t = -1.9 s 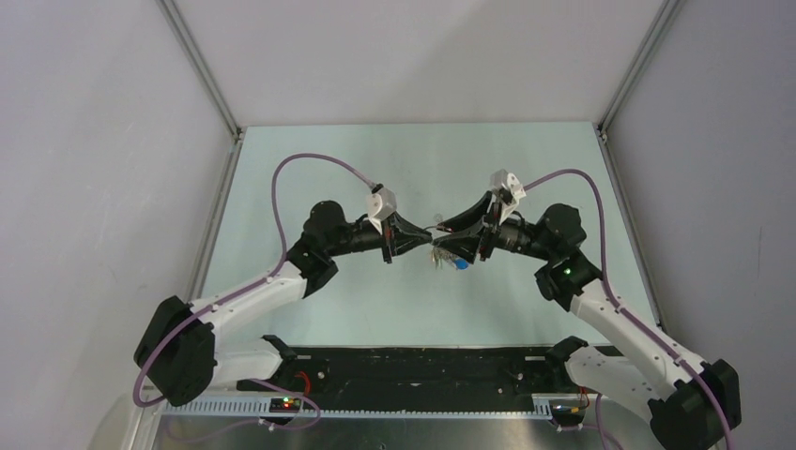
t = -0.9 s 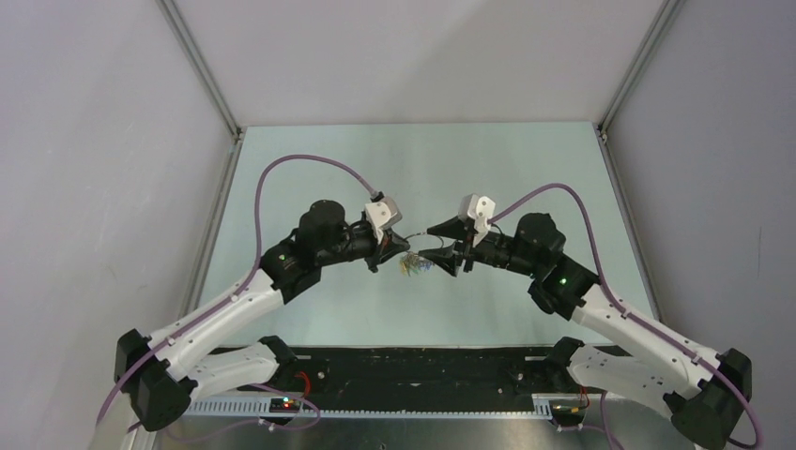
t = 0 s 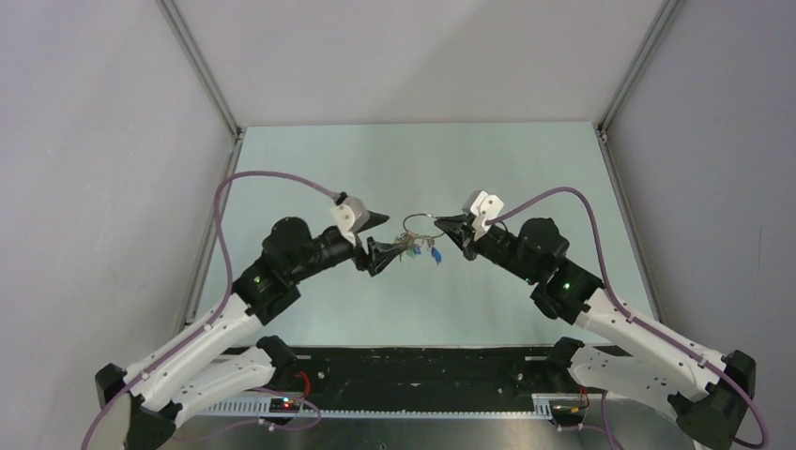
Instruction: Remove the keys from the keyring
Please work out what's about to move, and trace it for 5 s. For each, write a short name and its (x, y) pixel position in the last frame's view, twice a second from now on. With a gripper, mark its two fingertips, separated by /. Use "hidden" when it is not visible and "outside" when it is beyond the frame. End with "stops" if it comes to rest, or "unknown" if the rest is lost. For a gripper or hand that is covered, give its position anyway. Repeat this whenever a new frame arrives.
metal keyring with green and blue tagged keys: (422, 235) (427, 234) (429, 234) (433, 231) (435, 232) (401, 260) (419, 270) (395, 264) stops
robot's left gripper: (390, 218)/(407, 244) (386, 225)/(400, 243) (400, 235)/(410, 250) (404, 241)/(407, 246) (403, 236)/(407, 241) (403, 239)/(406, 243) (399, 245)/(402, 250) (400, 241)/(404, 245) stops
robot's right gripper: (436, 220)/(436, 220) (445, 215)/(445, 215) (446, 217)/(446, 217) (452, 214)/(452, 214) (456, 213)/(456, 213) (441, 236)/(449, 226) (421, 257)/(425, 242) (420, 257)/(424, 244) (413, 258)/(420, 241) (405, 251)/(415, 234) (411, 253)/(420, 235)

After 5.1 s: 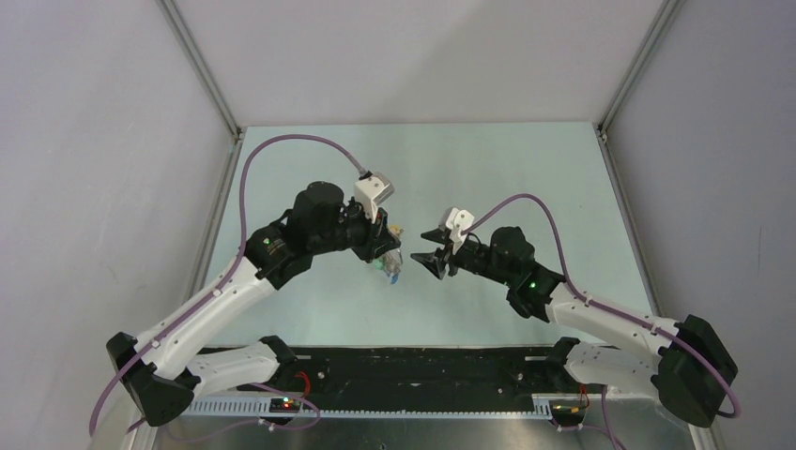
metal keyring with green and blue tagged keys: (389, 260) (400, 252) (409, 250) (403, 259) (404, 262) (426, 252) (433, 254) (439, 252) stops
key with yellow tag: (396, 231) (396, 228) (396, 226) (396, 225) (405, 235) (422, 253) (416, 265) (427, 263) (424, 259) (425, 254) (428, 248)
robot's left gripper: (396, 238)/(399, 242) (396, 236)/(400, 240) (392, 231)/(396, 235) (397, 231)/(401, 234) (397, 231)/(401, 234) (384, 227)/(401, 241) (384, 237)/(404, 262) (402, 229)/(416, 255) (417, 242)/(425, 264) (424, 244)/(431, 262) (432, 249)/(432, 251)
robot's right gripper: (411, 254)/(420, 236) (398, 260)/(405, 241) (412, 248)/(412, 248) (410, 261)/(421, 237) (400, 241)/(403, 234) (420, 242)/(420, 242) (431, 242)/(431, 242) (434, 241)/(434, 241) stops

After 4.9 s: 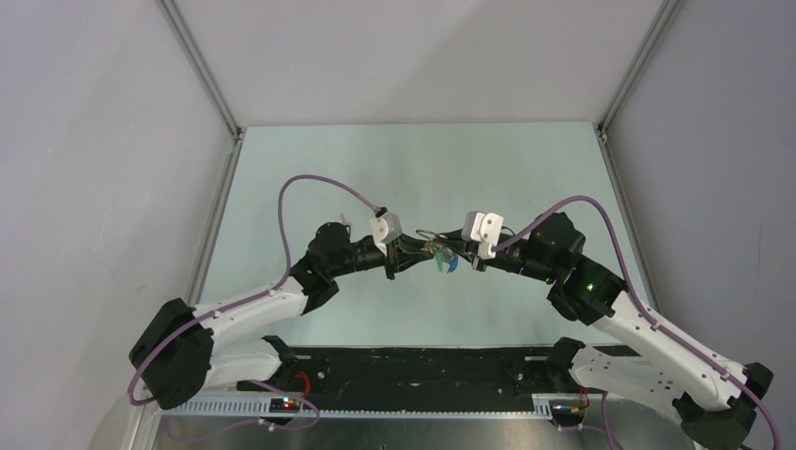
metal keyring with green and blue tagged keys: (439, 249) (443, 244) (443, 251) (411, 266) (422, 267) (430, 264) (426, 264) (422, 263) (418, 262) (413, 262) (411, 261)
key with yellow tag: (429, 249) (420, 246) (411, 238) (399, 238) (398, 237) stops
robot's left gripper: (432, 250)/(432, 251) (422, 245)/(424, 248) (413, 238)/(415, 241) (401, 239)/(403, 242) (397, 241)/(398, 243) (402, 238)/(404, 241) (402, 238)/(404, 241) (402, 239)/(404, 242) (402, 239)/(404, 241) (400, 236)/(402, 238) (397, 234)/(399, 236)
robot's right gripper: (434, 237)/(434, 237) (440, 228)/(440, 228) (439, 236)/(439, 236) (428, 255)/(432, 246) (416, 266)/(420, 249) (405, 254)/(409, 240) (402, 246)/(406, 234) (398, 246)/(400, 240) (396, 248)/(399, 236) (392, 248)/(397, 234) (393, 240)/(394, 237)

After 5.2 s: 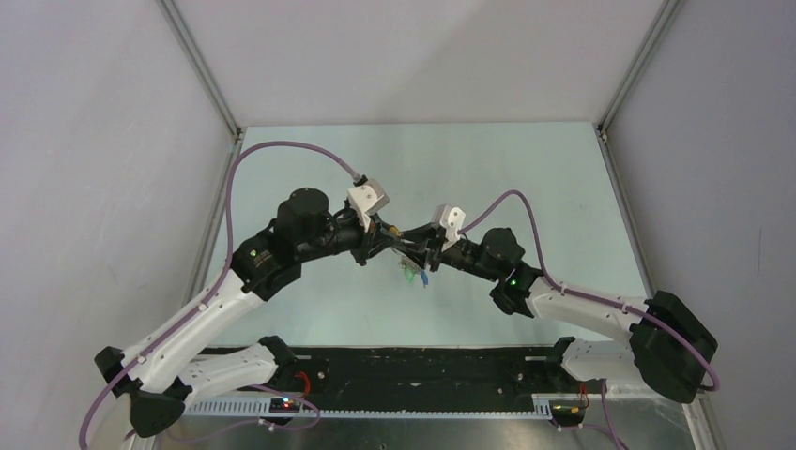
metal keyring with green and blue tagged keys: (412, 260) (397, 262) (403, 257) (409, 252) (415, 248) (423, 247) (440, 238) (455, 241) (467, 237) (462, 223) (457, 210)
key with yellow tag: (394, 231) (394, 231) (397, 230) (400, 230) (403, 229) (412, 250) (399, 268) (357, 239) (349, 232) (350, 228) (351, 223)
robot's left gripper: (397, 234)/(398, 236) (397, 234)/(399, 236) (397, 233)/(399, 236) (401, 234)/(403, 237) (406, 234)/(408, 236) (414, 242)/(416, 245) (417, 280)/(418, 283) (348, 220)/(350, 220) (328, 216)/(360, 214) (326, 225)/(357, 226) (297, 222)/(329, 211)
robot's right gripper: (392, 242)/(396, 234) (393, 238)/(394, 236) (405, 229)/(405, 228) (409, 227)/(409, 226) (409, 223)/(409, 222) (415, 229)/(416, 228) (433, 209)/(434, 209) (464, 209)/(465, 209) (468, 216)/(469, 216) (467, 209)/(468, 209) (481, 153)/(500, 163)

